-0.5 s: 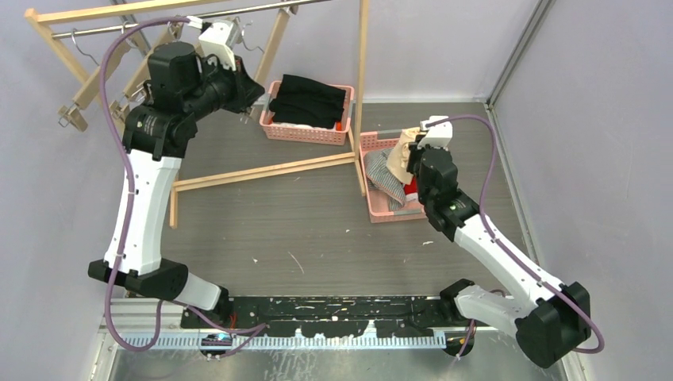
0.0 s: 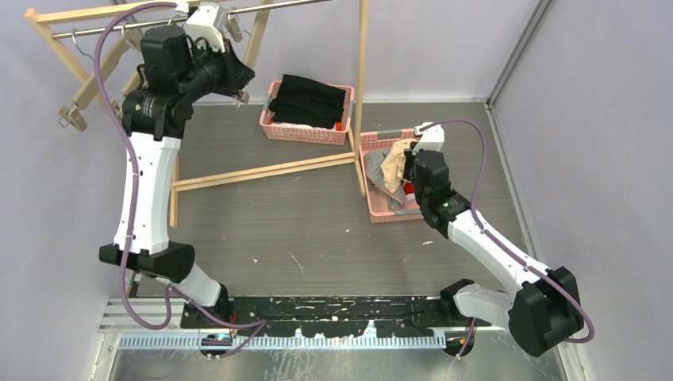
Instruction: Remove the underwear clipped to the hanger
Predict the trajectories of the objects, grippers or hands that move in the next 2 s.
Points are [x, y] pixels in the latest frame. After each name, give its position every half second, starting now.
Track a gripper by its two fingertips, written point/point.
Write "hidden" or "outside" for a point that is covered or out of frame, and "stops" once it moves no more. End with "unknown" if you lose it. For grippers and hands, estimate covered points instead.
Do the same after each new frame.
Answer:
robot's left gripper: [248, 72]/[251, 72] [247, 65]/[251, 65] [221, 72]/[256, 76] [191, 92]/[232, 99] [176, 149]/[218, 153]
robot's right gripper: [412, 154]/[412, 154] [410, 154]/[410, 154] [403, 163]/[405, 163] [393, 151]/[412, 151] [429, 129]/[466, 135]

